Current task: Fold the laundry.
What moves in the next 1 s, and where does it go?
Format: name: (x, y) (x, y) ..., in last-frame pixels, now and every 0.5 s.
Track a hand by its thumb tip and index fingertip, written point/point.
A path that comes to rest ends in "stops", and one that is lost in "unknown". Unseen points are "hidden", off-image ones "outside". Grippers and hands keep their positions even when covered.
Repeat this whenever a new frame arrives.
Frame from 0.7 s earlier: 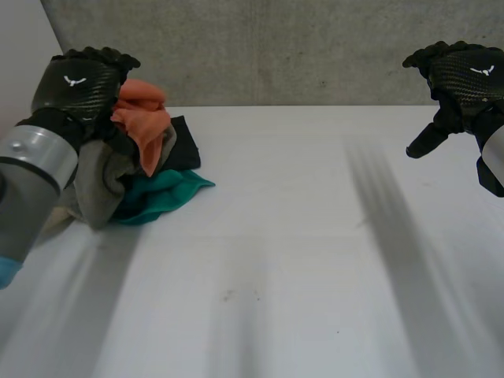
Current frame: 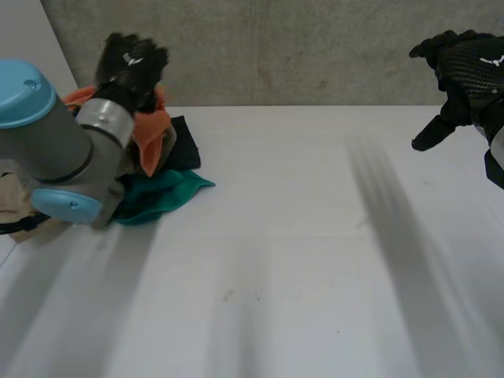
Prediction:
left robot hand: (150, 109)/(165, 54) (148, 109)/(161, 64) (99, 108)/(108, 73)
right robot hand: (416, 145)/(411, 54) (425, 137)/(423, 44) (420, 153)/(413, 67)

